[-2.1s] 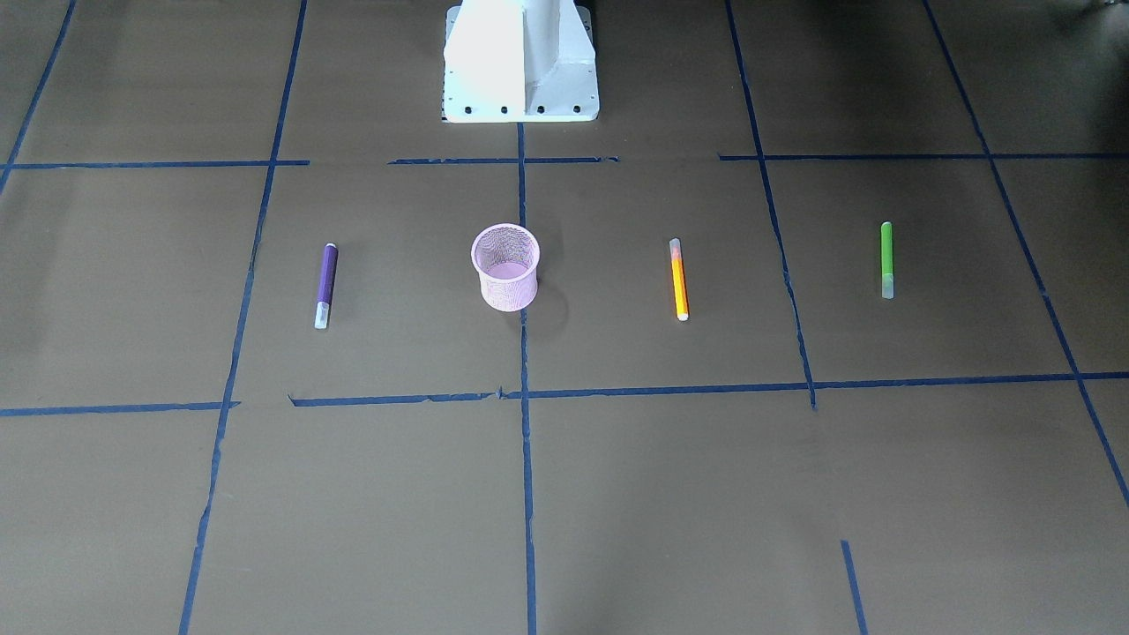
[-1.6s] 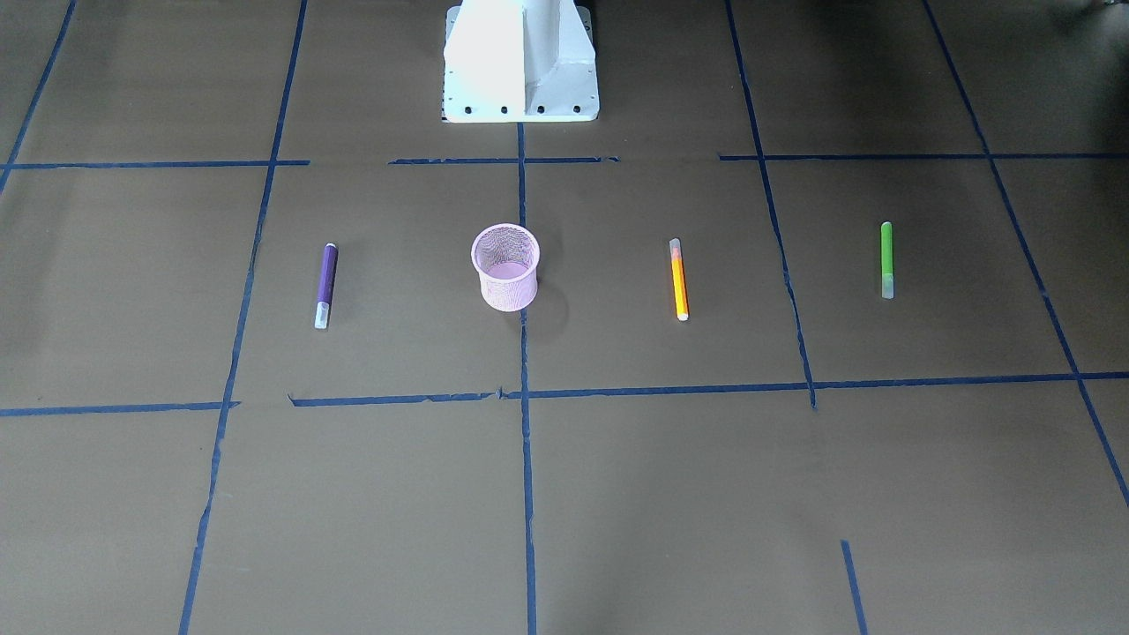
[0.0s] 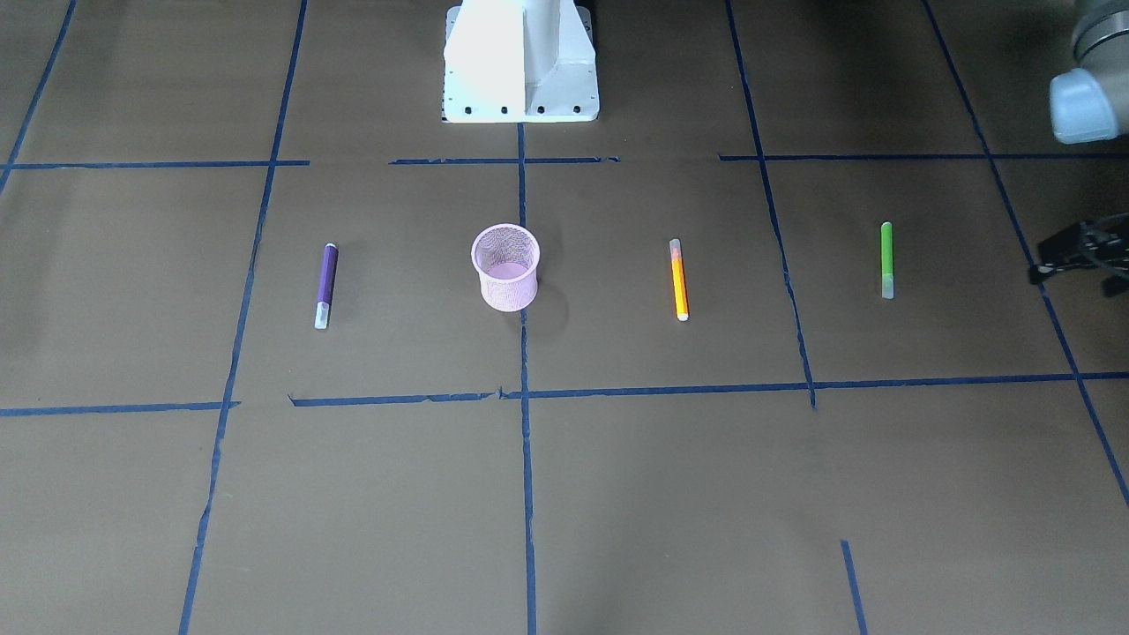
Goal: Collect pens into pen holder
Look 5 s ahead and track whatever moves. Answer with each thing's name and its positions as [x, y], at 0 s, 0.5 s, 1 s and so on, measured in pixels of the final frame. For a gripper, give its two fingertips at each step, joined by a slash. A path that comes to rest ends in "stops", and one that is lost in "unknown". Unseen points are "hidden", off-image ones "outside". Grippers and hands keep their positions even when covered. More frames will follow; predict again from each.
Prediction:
robot's left gripper: [1102, 290]/[1034, 279] [994, 299]/[927, 283] [973, 304]/[905, 286] [952, 305]/[887, 287] [955, 320]/[895, 301] [967, 307]/[909, 288] [951, 294]/[894, 275] [929, 285]/[874, 266] [921, 276]/[867, 256] stops

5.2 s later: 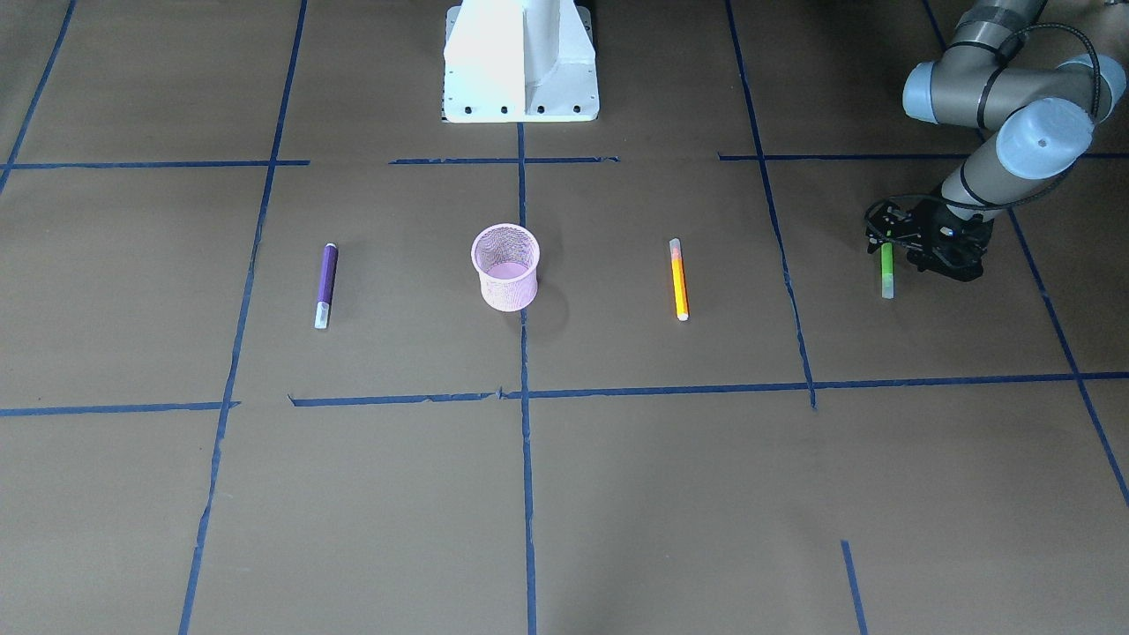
green pen: [887, 259] [890, 260] [892, 261] [888, 255] [887, 257] [833, 263] [768, 270] [702, 277] [616, 267] [521, 250] [510, 252]
robot's left gripper: [920, 267]/[870, 249] [902, 265]/[880, 257] [895, 263]/[885, 259] [890, 258]/[881, 254] [895, 255]/[884, 250] [847, 271]/[835, 265] [793, 282]/[780, 276] [717, 278]/[703, 271] [602, 293]/[590, 284] [516, 263]/[506, 253] [506, 240]/[498, 230]

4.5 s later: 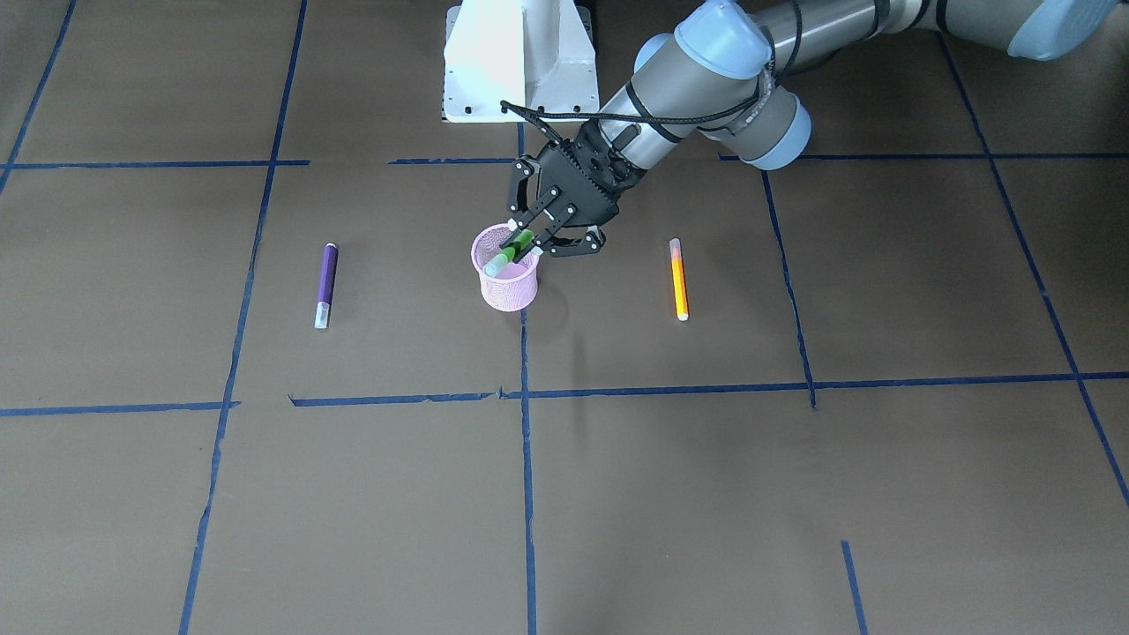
robot's left gripper: [514, 260]/[504, 250] [505, 241]/[497, 230] [487, 259]/[479, 249] [502, 278]/[494, 269] [502, 278]/[493, 269] [500, 274]/[491, 263] [515, 278]/[476, 230] [552, 291]/[497, 241] [685, 304]/[618, 268] [758, 303]/[691, 276] [762, 299]/[695, 273]

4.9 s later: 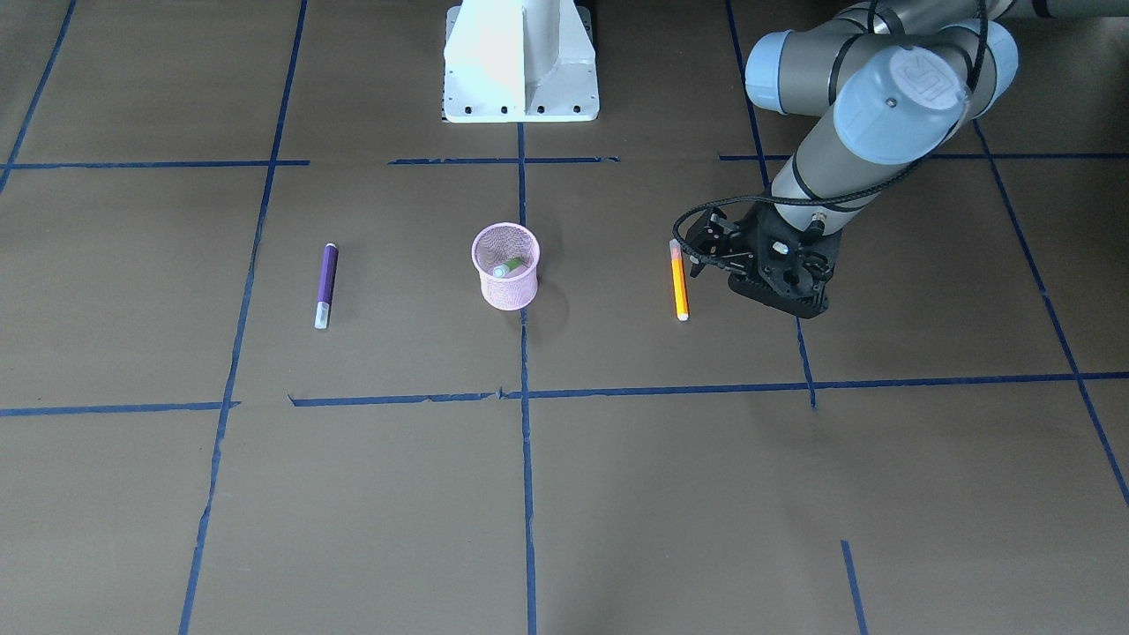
yellow pen: hidden hidden hidden hidden hidden hidden hidden [122, 247] [228, 217] [384, 174] [424, 178]
robot's left gripper: [763, 300]/[696, 274] [761, 299]/[694, 273] [761, 299]/[694, 273] [760, 299]/[693, 273] [761, 300]/[694, 273] [765, 300]/[699, 275] [743, 286]/[682, 264] [720, 278]/[660, 260] [724, 287]/[665, 273] [715, 302]/[657, 290] [709, 300]/[652, 291]
robot's right gripper: outside outside outside outside outside outside outside [43, 244]/[28, 246] [287, 187]/[272, 189] [404, 156]/[390, 159] [454, 140]/[440, 143]

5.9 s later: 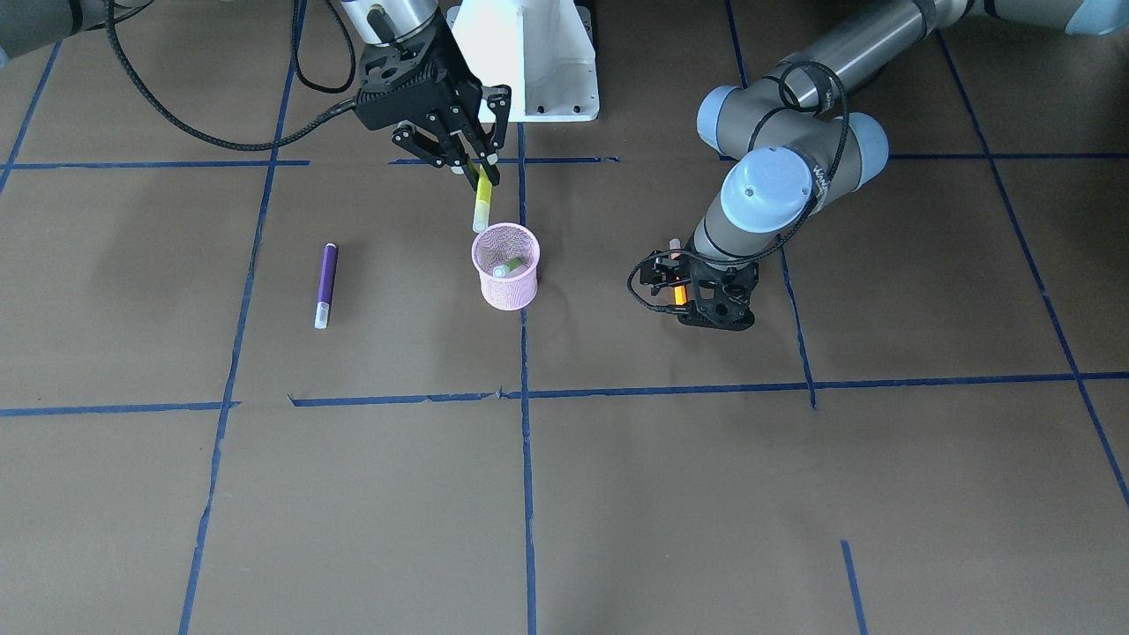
yellow pen: [483, 192] [490, 217] [496, 241] [501, 253] [505, 253] [508, 254] [510, 254] [509, 256] [507, 261] stops
robot's right gripper: [497, 182]/[484, 186] [509, 208]/[495, 213] [507, 243]/[494, 247] [518, 263]/[505, 266] [526, 254]/[514, 258] [522, 256]/[510, 259] [519, 257]/[507, 261] [519, 257]/[505, 261] [543, 241]/[489, 257] [525, 231]/[455, 251] [396, 266]/[322, 273]

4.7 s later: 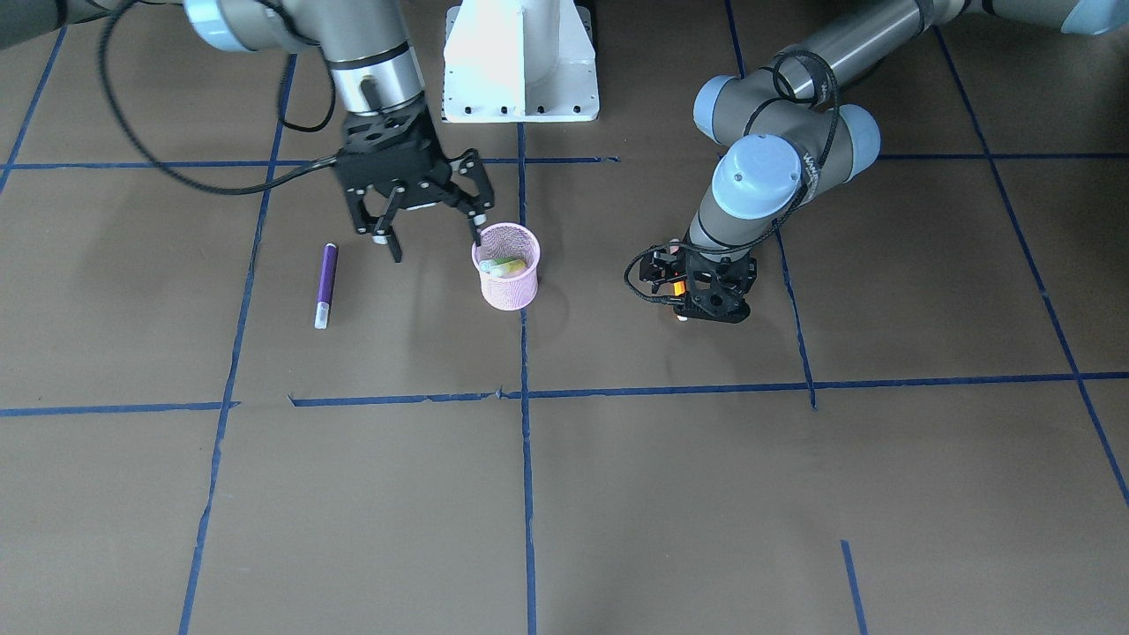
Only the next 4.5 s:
orange pen: [679, 279] [679, 279] [679, 279] [682, 281] [685, 283] [675, 275] [652, 257] [613, 242] [568, 227] [559, 230]
robot's left gripper: [713, 297]/[656, 290] [714, 298]/[657, 290] [707, 298]/[662, 292] [690, 297]/[673, 295] [688, 299]/[677, 297] [693, 300]/[681, 297] [665, 274]/[651, 269] [630, 259]/[616, 253] [582, 248]/[569, 240] [566, 241]/[555, 232]
robot's right gripper: [473, 247]/[400, 261] [365, 271]/[293, 277] [345, 275]/[274, 279] [345, 276]/[274, 279] [342, 277]/[271, 280] [338, 284]/[270, 283] [333, 296]/[268, 293] [359, 296]/[298, 296] stops

